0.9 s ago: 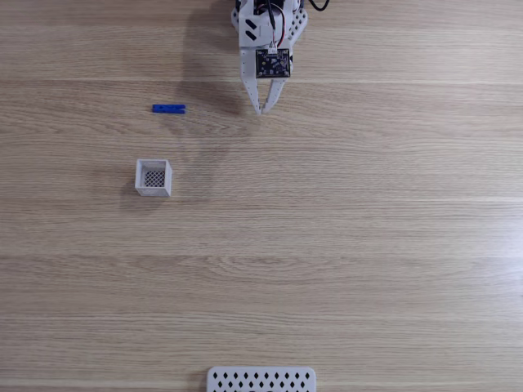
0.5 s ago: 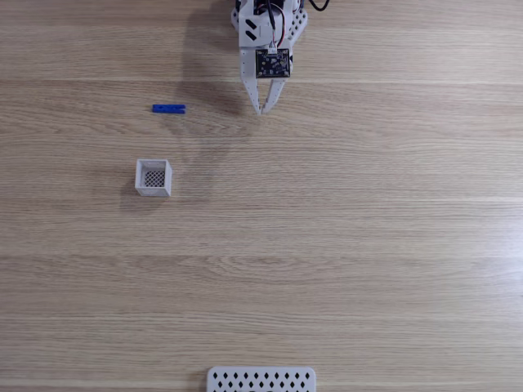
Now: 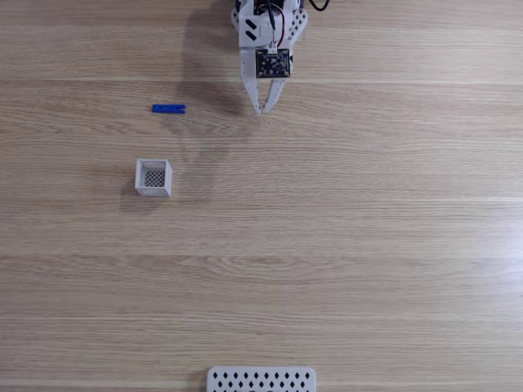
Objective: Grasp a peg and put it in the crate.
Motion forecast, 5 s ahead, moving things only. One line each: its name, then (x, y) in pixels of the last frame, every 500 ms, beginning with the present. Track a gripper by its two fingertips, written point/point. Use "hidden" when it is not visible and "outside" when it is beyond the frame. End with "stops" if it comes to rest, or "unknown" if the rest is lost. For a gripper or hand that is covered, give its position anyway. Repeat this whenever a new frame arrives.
gripper: (261, 110)/(261, 110) (261, 110)/(261, 110) (261, 110)/(261, 110) (261, 110)/(261, 110) (261, 107)/(261, 107) (212, 96)/(212, 96) (176, 99)/(176, 100) (172, 94)/(170, 104) (167, 96)/(165, 107) (167, 102)/(166, 112) (174, 102)/(173, 113)

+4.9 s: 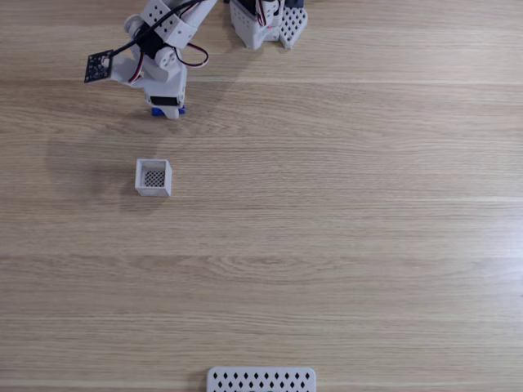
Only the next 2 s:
blue clothes peg: (168, 110) (168, 104) (127, 145) (136, 157) (144, 168)
gripper: (174, 102)/(173, 113) (174, 102)/(173, 106) (128, 146)/(132, 149) (136, 173)/(140, 175) (144, 172)/(148, 174)

